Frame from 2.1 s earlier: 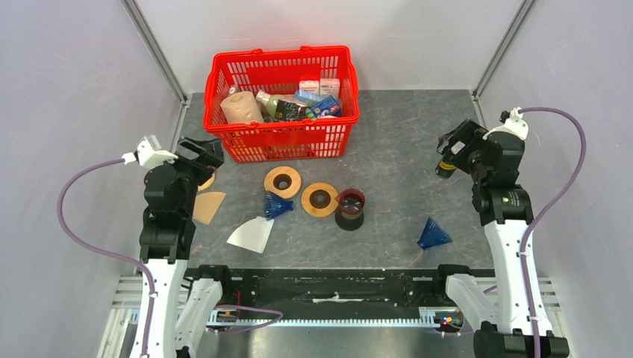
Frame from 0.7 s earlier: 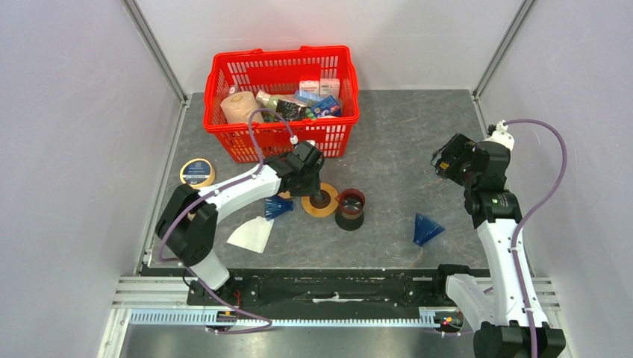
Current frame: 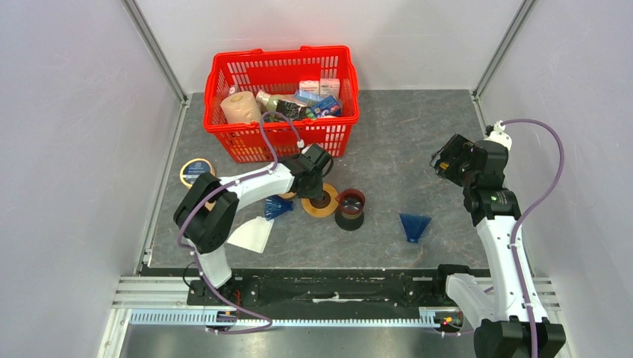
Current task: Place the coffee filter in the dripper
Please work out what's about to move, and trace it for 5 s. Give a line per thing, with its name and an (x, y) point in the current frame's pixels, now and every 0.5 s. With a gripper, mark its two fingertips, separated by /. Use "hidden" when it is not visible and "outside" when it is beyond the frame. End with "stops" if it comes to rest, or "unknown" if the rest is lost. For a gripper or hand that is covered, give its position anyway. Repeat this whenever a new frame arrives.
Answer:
wooden ring holder: (319, 200) (319, 200) (319, 198) (318, 189) (316, 170) (325, 158) (335, 156) (341, 159) (337, 158) (326, 156) (323, 153)
blue ribbed cone dripper: (414, 225) (417, 226) (425, 230) (431, 233) (431, 233) (426, 230) (420, 227) (421, 227) (424, 230) (425, 231) hidden
robot's left gripper: (311, 196)/(318, 196) (313, 196)/(318, 196) (314, 195)/(314, 195) (313, 186)/(313, 186) (306, 170)/(306, 170) (320, 158)/(320, 158) (325, 155)/(325, 155) (307, 154)/(329, 152) (294, 154)/(317, 149) (298, 154)/(317, 145) (310, 151)/(314, 146)
robot's right gripper: (436, 155)/(461, 170) (436, 155)/(461, 171) (436, 157)/(461, 172) (435, 157)/(460, 172) (414, 147)/(433, 157) (349, 148)/(364, 147) (340, 152)/(342, 152) (349, 157)/(350, 156) (345, 163)/(346, 161) (328, 160)/(328, 158) (325, 161)/(325, 159)

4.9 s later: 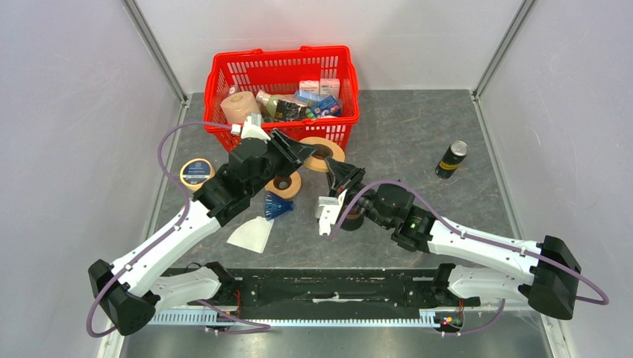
wooden ring holder: (322, 153) (323, 153) (324, 161) (326, 165) (331, 170) (335, 171) (340, 174) (350, 184) (351, 192) stops
robot's left gripper: (308, 152)/(315, 147) (315, 149)/(316, 148) (314, 156)/(315, 155) (320, 158)/(321, 157) (326, 161)/(327, 161) (330, 161)/(331, 161) (327, 166)/(334, 164) (314, 176)/(331, 173) (300, 180)/(320, 176) (296, 183)/(317, 177) (295, 183)/(317, 178)
robot's right gripper: (325, 161)/(325, 159) (326, 167)/(328, 159) (331, 195)/(340, 165) (342, 180)/(367, 161) (342, 165)/(364, 164) (341, 166)/(354, 165) (348, 170)/(357, 169) (362, 184)/(372, 184) (358, 191)/(369, 192) stops

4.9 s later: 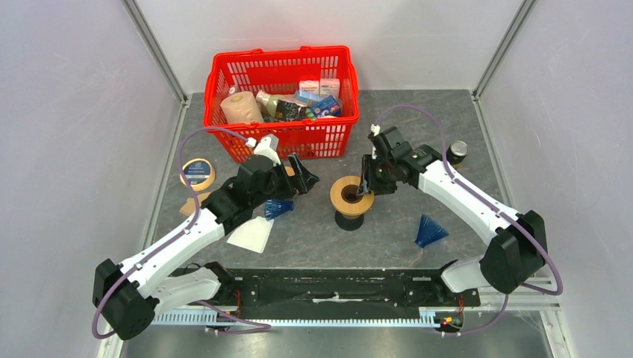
blue ribbed cone dripper: (429, 232) (427, 231) (426, 230) (427, 230) (426, 232) (424, 236) (424, 237) (397, 204) (370, 170) (360, 176) (357, 181)
robot's left gripper: (296, 183)/(317, 178) (295, 184)/(317, 179) (295, 184)/(317, 179) (295, 184)/(317, 179) (295, 185)/(318, 180) (295, 186)/(318, 181) (295, 186)/(317, 182) (291, 186)/(314, 182) (281, 186)/(305, 180) stops
robot's right gripper: (360, 193)/(371, 193) (358, 193)/(372, 193) (371, 181)/(399, 183) (414, 195)/(442, 204) (411, 215)/(432, 223) (416, 224)/(423, 227) (421, 223)/(421, 223) (400, 160)/(400, 160) (351, 173)/(351, 173) (344, 188)/(344, 188) (340, 190)/(340, 190)

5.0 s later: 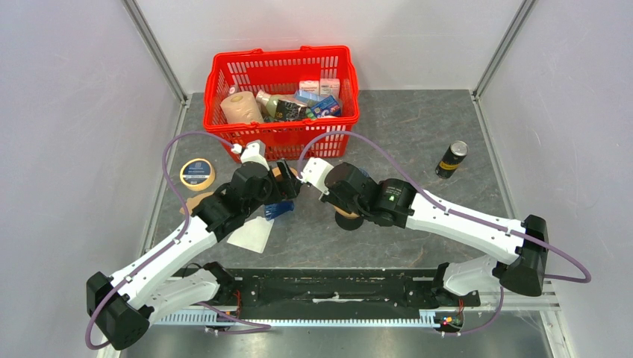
wooden ring holder: (352, 198) (352, 199) (351, 201) (350, 201) (348, 200) (343, 198) (337, 195) stops
blue ribbed cone dripper: (357, 181) hidden hidden hidden (347, 188) (343, 186) stops
dark red glass carafe: (350, 209) (350, 209) (349, 211) (348, 211) (346, 211) (342, 209) stops
robot's right gripper: (340, 191)/(340, 191) (339, 195)/(339, 195) (338, 199)/(338, 199) (337, 199)/(337, 199) (335, 197)/(335, 197) (330, 195)/(330, 195) (324, 194)/(324, 194) (324, 195)/(324, 195) (324, 197)/(324, 197) (324, 195)/(325, 195) (326, 199)/(330, 195)

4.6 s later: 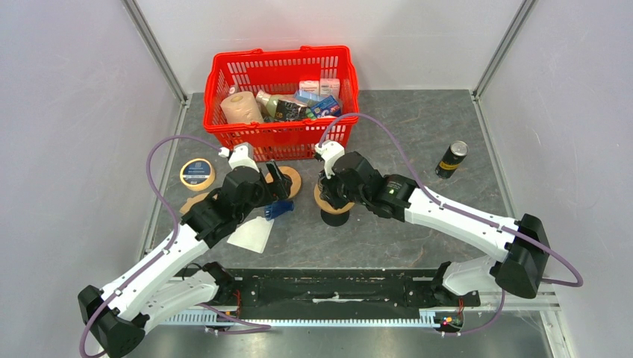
white paper coffee filter: (252, 234) (252, 234) (252, 234) (252, 234) (252, 234) (252, 234) (252, 234) (252, 234) (252, 234) (252, 227) (249, 211)
robot's left gripper: (264, 188)/(289, 181) (264, 187)/(289, 180) (263, 186)/(288, 179) (263, 186)/(287, 179) (248, 191)/(274, 181) (238, 233)/(259, 217) (243, 245)/(263, 229) (242, 248)/(263, 233) (245, 246)/(263, 234) (250, 240)/(259, 235) (250, 221)/(252, 220)
robot's right gripper: (324, 196)/(325, 195) (326, 199)/(331, 196) (331, 203)/(340, 197) (319, 196)/(341, 179) (355, 156)/(385, 149) (382, 159)/(413, 160) (381, 158)/(411, 159) stops

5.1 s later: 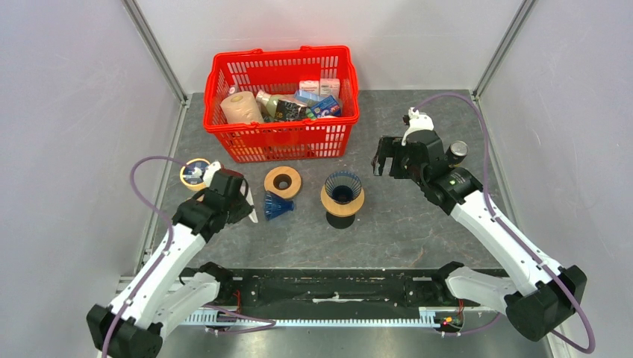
white paper coffee filter: (247, 203) (284, 160) (320, 161) (331, 168) (333, 168) (353, 145) (359, 146) (354, 151) (346, 155) (342, 162) (343, 171)
robot's left gripper: (247, 209)/(249, 207) (284, 165)/(286, 165) (328, 172)/(329, 173) (332, 176)/(333, 177) (333, 175)/(336, 179) (315, 161)/(331, 169) (338, 159)/(359, 179) (343, 158)/(354, 168) (352, 161)/(352, 161) (341, 165)/(341, 165) (333, 182)/(333, 182)
robot's right gripper: (374, 161)/(403, 161) (348, 165)/(369, 158) (333, 167)/(343, 160) (335, 162)/(342, 157) (336, 161)/(337, 161) (357, 135)/(357, 135) (366, 142)/(366, 142) (358, 147)/(358, 147) (357, 146)/(359, 148) (364, 141)/(387, 148) (365, 161)/(388, 156)

